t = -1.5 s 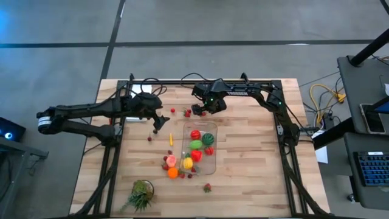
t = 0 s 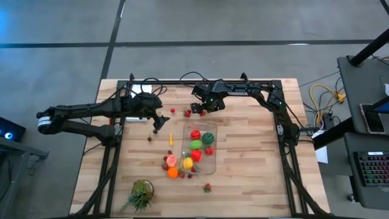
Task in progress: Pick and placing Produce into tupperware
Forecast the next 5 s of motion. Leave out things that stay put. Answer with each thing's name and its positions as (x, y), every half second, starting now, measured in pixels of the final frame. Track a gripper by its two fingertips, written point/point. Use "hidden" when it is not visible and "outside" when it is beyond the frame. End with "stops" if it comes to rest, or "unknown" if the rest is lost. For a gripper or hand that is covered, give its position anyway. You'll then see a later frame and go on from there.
red strawberry: (202, 113) (203, 112) (204, 112) hidden hidden (188, 138) stops
robot's left gripper: (163, 106)/(170, 117) (163, 106)/(170, 116) (163, 106)/(170, 116) (164, 106)/(170, 116) (165, 108)/(171, 119) (167, 113)/(171, 125) (169, 108)/(172, 120) (174, 102)/(177, 114) stops
robot's right gripper: (199, 114)/(207, 113) (201, 114)/(206, 113) (201, 113)/(205, 112) (194, 109)/(199, 108) (193, 135)/(198, 131) (190, 121)/(199, 118) (198, 98)/(207, 92) (212, 84)/(220, 76) (216, 76)/(223, 68) (215, 73)/(223, 66) (216, 76)/(223, 69)

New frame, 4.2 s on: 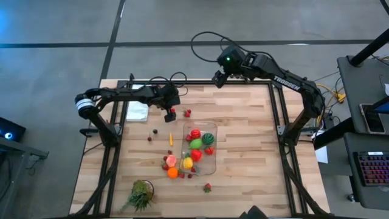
red strawberry: (173, 110) (173, 110) (173, 110) (173, 111) (173, 111) hidden hidden (183, 107) (186, 127) (194, 139) (200, 146)
robot's left gripper: (174, 102)/(176, 114) (174, 104)/(177, 115) (174, 106)/(176, 114) (174, 108)/(176, 113) (174, 109)/(175, 112) (173, 109)/(174, 112) (180, 97)/(181, 100) (186, 103)/(187, 107) (189, 129)/(189, 133) (196, 139)/(196, 142) (199, 135)/(201, 142)
robot's right gripper: (216, 74)/(224, 67) (216, 75)/(223, 68) (216, 76)/(223, 69) (215, 75)/(222, 68) (215, 75)/(222, 68) (215, 75)/(222, 68) (215, 74)/(223, 69) (217, 90)/(223, 84) (221, 105)/(228, 100) (221, 122)/(229, 116) (221, 122)/(229, 116)

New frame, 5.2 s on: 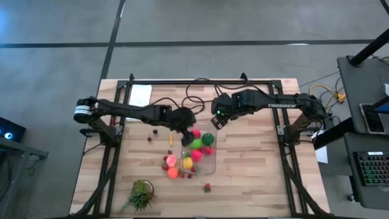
robot's left gripper: (193, 125)/(196, 134) (176, 110)/(179, 119) (182, 101)/(184, 110) (174, 103)/(179, 110) (163, 109)/(170, 113) (161, 111)/(168, 115) (163, 109)/(170, 113) stops
robot's right gripper: (221, 118)/(229, 112) (220, 104)/(227, 98) (223, 93)/(230, 86) (211, 94)/(216, 88) (205, 108)/(209, 103) (199, 108)/(203, 103) (204, 105)/(208, 99) (224, 119)/(228, 112) (229, 163)/(236, 157) (217, 186)/(223, 178) (214, 202)/(219, 193)

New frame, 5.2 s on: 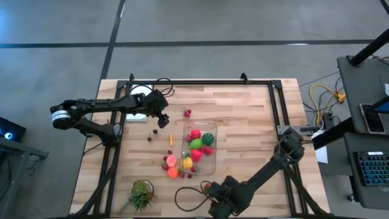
robot's right gripper: (213, 201)/(218, 192) (207, 189)/(213, 180) (205, 190)/(211, 183) (202, 194)/(211, 193) (204, 188)/(213, 189) (203, 185)/(213, 186) (202, 182)/(211, 182) (202, 184)/(212, 183) (201, 181)/(211, 180) (202, 185)/(211, 182) (200, 188)/(209, 185)

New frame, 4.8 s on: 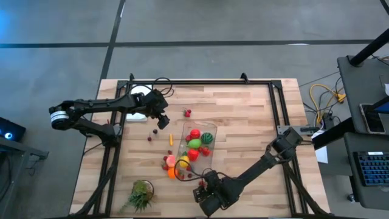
robot's right gripper: (200, 188)/(209, 185) (198, 190)/(207, 186) (200, 188)/(208, 182) (199, 192)/(204, 183) (199, 190)/(205, 181) (197, 188)/(203, 179) (196, 188)/(203, 180) (199, 186)/(205, 180) (200, 185)/(204, 181) (196, 192)/(200, 187) (201, 175)/(206, 171)

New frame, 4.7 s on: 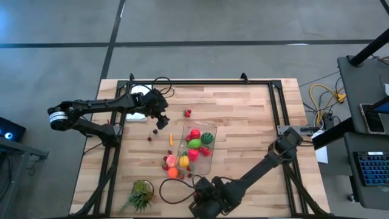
leafy red strawberry: (197, 196) (194, 173) (192, 158) (194, 159) hidden hidden hidden hidden hidden hidden hidden
clear plastic container: (196, 148) (196, 148) (196, 148) (196, 148) (196, 148) (196, 148) (196, 148) (196, 148) (200, 148) (204, 148) (208, 148)
light green toy fruit: (194, 144) (194, 144) (194, 144) (194, 144) (194, 144) (194, 144) (194, 144) (194, 144) (197, 144) (200, 144) (202, 144)
red toy pepper: (193, 155) (193, 155) (193, 155) (193, 155) (193, 155) (193, 155) (193, 155) (193, 155) (198, 155) (202, 155) (207, 154)
yellow toy squash: (184, 161) (184, 161) (184, 161) (184, 161) (184, 161) (184, 161) (184, 161) (184, 161) (188, 163) (193, 164) (198, 165)
robot's left gripper: (166, 111)/(170, 118) (167, 110)/(171, 118) (167, 110)/(171, 118) (167, 110)/(170, 118) (167, 112)/(170, 120) (170, 128)/(171, 136) (174, 132)/(175, 140) (179, 141)/(180, 149) (186, 145)/(185, 154) (187, 140)/(187, 149) (178, 129)/(181, 138)
robot's right gripper: (194, 196)/(198, 192) (204, 163)/(210, 160) (198, 154)/(205, 151) (196, 151)/(207, 148) (200, 146)/(210, 142) (204, 145)/(215, 142) (205, 146)/(215, 143) stops

